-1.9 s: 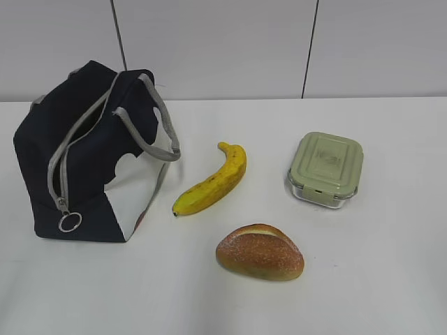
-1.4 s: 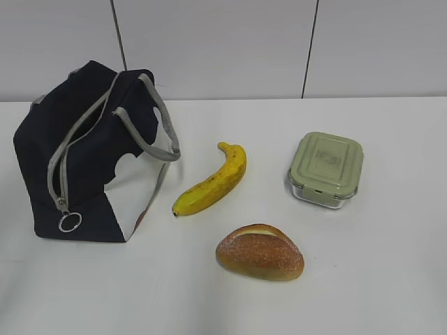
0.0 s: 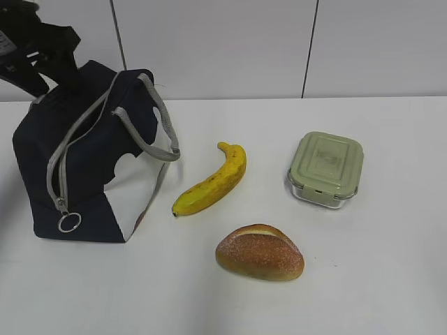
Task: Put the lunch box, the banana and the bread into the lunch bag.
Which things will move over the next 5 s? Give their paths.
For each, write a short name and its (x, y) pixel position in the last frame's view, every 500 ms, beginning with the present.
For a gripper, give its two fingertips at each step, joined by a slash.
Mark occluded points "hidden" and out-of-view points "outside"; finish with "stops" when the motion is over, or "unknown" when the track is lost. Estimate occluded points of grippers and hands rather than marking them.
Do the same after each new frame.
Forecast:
robot's left gripper: (51, 93)/(79, 91) (67, 107)/(74, 107) (81, 104)/(81, 104) (87, 102)/(87, 102) stops
robot's right gripper: outside outside outside outside outside outside (378, 150)/(416, 163) (369, 143)/(397, 162) (357, 156)/(382, 175) (341, 159)/(361, 179) (335, 164)/(351, 182)

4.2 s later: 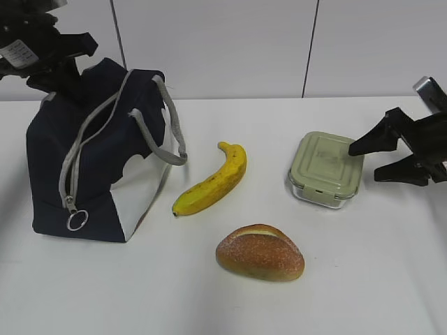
navy lunch bag: (102, 152) (102, 152) (102, 152) (104, 152) (110, 150) (114, 148) (116, 147) (118, 147) stops
green-lidded lunch box: (325, 170) (325, 170) (323, 170) (320, 168) (309, 106) (272, 85) (219, 100) (175, 115) (150, 130) (137, 140) (131, 147)
robot's left gripper: (87, 102)/(87, 102) (87, 103)/(87, 103) (87, 103)/(87, 103) (88, 102)/(88, 102) (98, 99)/(98, 99) (113, 88)/(113, 88) (114, 88)/(114, 88) (114, 87)/(114, 87) (114, 88)/(114, 88) (113, 90)/(113, 90) (114, 92)/(114, 92)
robot's right gripper: (348, 157)/(370, 177) (337, 161)/(355, 181) (333, 170)/(345, 184) (332, 170)/(342, 183) (335, 107)/(344, 122) (257, 38)/(270, 58) (179, 74)/(197, 92) (189, 101)/(210, 110) (143, 115)/(166, 123) (121, 136)/(144, 145) (132, 135)/(159, 142)

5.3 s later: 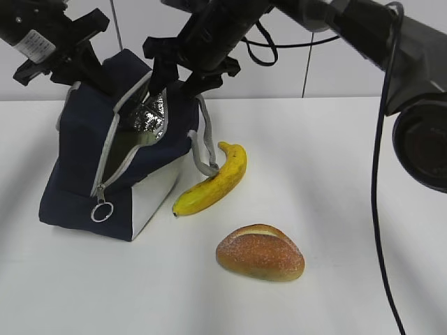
yellow banana: (214, 182) (214, 182) (214, 182) (214, 182) (214, 182) (214, 182) (215, 182) (216, 181) (216, 145) (216, 107) (204, 94)
robot's right gripper: (153, 93)/(180, 95) (194, 73)/(223, 72) (227, 133)/(257, 130) (235, 155)/(264, 158) (230, 141)/(257, 147) (225, 136)/(257, 143) (220, 159)/(252, 165) (221, 167)/(247, 171) (234, 164)/(253, 165) (241, 113)/(260, 111) (193, 54)/(214, 61)

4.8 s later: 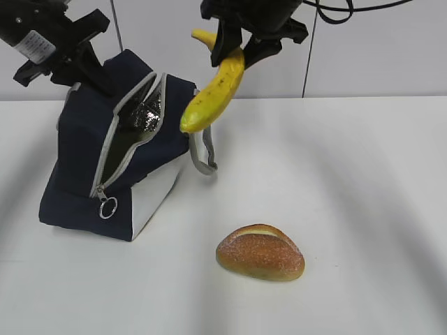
yellow banana: (216, 84) (187, 110) (158, 136) (145, 151) stops
brown bread roll: (260, 253) (260, 253) (260, 253) (260, 253) (260, 253) (260, 253) (260, 253) (260, 253) (260, 256) (249, 219) (222, 118)
robot's right gripper: (216, 65)/(236, 68) (162, 83)/(182, 89) (161, 115)/(181, 119) (138, 107)/(173, 113) (160, 81)/(194, 81) (214, 99)/(250, 92) (285, 231)/(307, 205) (262, 253)/(277, 219) (261, 272)/(270, 244) (256, 247)/(266, 227) (221, 105)/(238, 91)

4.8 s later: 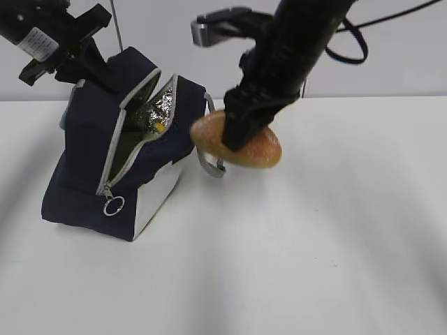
navy lunch bag: (126, 146) (126, 146) (128, 146) (128, 146) (128, 146) (128, 146) (129, 146) (131, 145) (184, 124) (197, 120) (200, 132)
yellow banana: (142, 151) (142, 151) hidden (145, 156) (145, 156) (145, 156) (146, 157) (147, 157) hidden (203, 129) (201, 136)
brown bread roll: (235, 139) (195, 78) (161, 112) (147, 128) (145, 126) (143, 124) (144, 125) (145, 125) (183, 120) (200, 120) (200, 126)
robot's left gripper: (119, 90)/(119, 90) (119, 89)/(119, 89) (119, 89)/(119, 89) (119, 89)/(119, 89) (119, 89)/(119, 89) (119, 89)/(119, 89) (120, 89)/(120, 89) (120, 89)/(120, 89) (155, 70)/(155, 70) (177, 62)/(177, 62) (181, 83)/(181, 83)
robot's right gripper: (231, 142)/(246, 126) (188, 79)/(211, 71) (152, 111)/(176, 111) (128, 111)/(165, 114) (149, 97)/(178, 95) (198, 109)/(221, 105) (194, 132)/(210, 132) (203, 128)/(204, 128) (237, 60)/(238, 60) (253, 67)/(253, 67) (246, 77)/(247, 77)

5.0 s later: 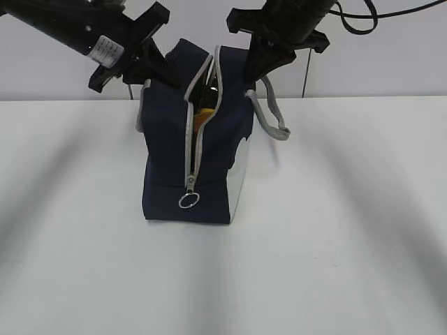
robot's left gripper: (180, 84)/(180, 84) (150, 93)/(167, 77) (79, 57)/(104, 41) outside (39, 54)/(69, 37) (31, 144)/(63, 133) (27, 141)/(59, 133) (28, 143)/(58, 139) (31, 164)/(58, 161) stops
robot's right gripper: (245, 78)/(246, 79) (226, 75)/(254, 78) (218, 57)/(252, 48) (243, 106)/(276, 80) (253, 183)/(286, 151) (277, 182)/(313, 155) (245, 223)/(274, 193) (197, 234)/(223, 203) (170, 238)/(194, 207) (174, 244)/(198, 215) (167, 234)/(192, 206)

